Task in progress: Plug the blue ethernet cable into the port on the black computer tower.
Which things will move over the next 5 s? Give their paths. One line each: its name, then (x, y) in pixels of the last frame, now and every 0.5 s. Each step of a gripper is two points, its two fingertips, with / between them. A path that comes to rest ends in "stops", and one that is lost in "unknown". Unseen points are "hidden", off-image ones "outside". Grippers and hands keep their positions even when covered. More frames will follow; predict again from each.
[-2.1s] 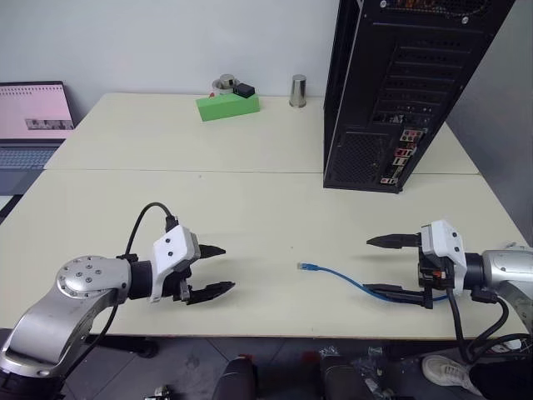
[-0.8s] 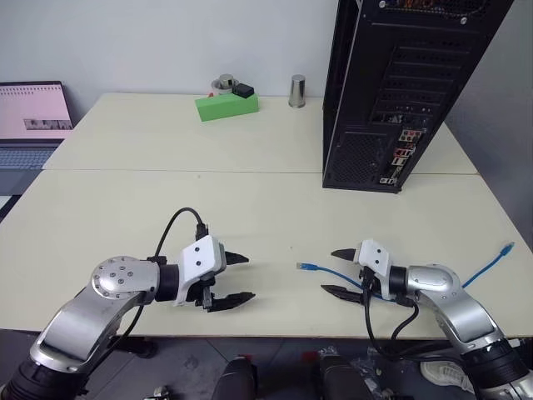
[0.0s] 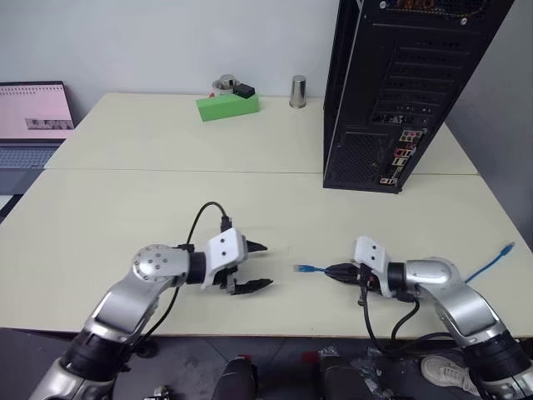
blue ethernet cable: (407, 283) (395, 278) (393, 278) (392, 277) (390, 275) (389, 274) (388, 273) (388, 271) (387, 266) stops
left gripper: (268, 248)/(274, 281) (287, 251)/(290, 277) (289, 260)/(289, 270) (289, 262)/(289, 269) (286, 255)/(288, 275) (282, 255)/(283, 273) (282, 258)/(284, 265) (284, 249)/(283, 258) (289, 232)/(284, 244) (290, 230)/(285, 243) (290, 227)/(286, 242)
right gripper: (324, 269)/(324, 272) (311, 268)/(311, 271) (310, 267)/(310, 270) (309, 266)/(309, 268) (308, 264)/(308, 266) (306, 263)/(306, 266) (307, 262)/(307, 265) (330, 238)/(323, 265) (306, 237)/(298, 257) (299, 236)/(293, 250) (296, 238)/(292, 242)

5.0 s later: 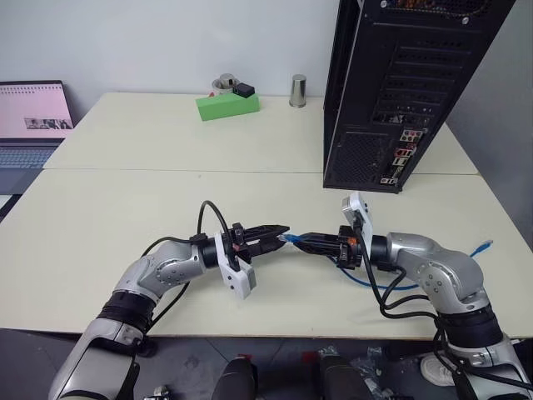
blue ethernet cable: (385, 265) (410, 254) (437, 245) (443, 239) stops
left gripper: (290, 227)/(286, 242) (276, 207)/(290, 238) (301, 185)/(325, 208) (308, 174)/(334, 197) (311, 175)/(336, 198) (310, 175)/(336, 198) (310, 176)/(336, 198) (310, 176)/(336, 198) (311, 174)/(336, 198) (312, 177)/(338, 200) (321, 174)/(346, 201)
right gripper: (296, 238)/(292, 242) (340, 203)/(338, 207) (385, 177)/(381, 180) (401, 160)/(397, 163) (403, 158)/(399, 161) stops

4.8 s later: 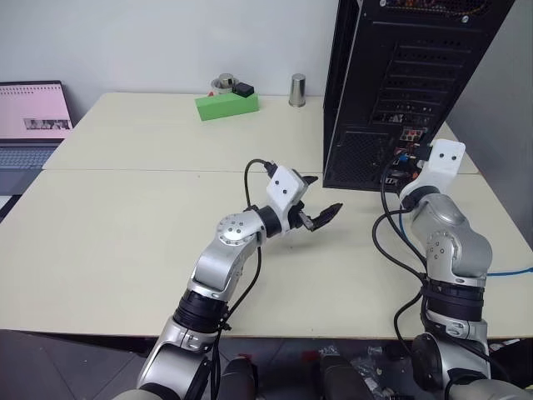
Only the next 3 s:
left gripper: (318, 177)/(343, 203) (326, 170)/(351, 198) (329, 165)/(354, 194) (328, 163)/(353, 193) stops

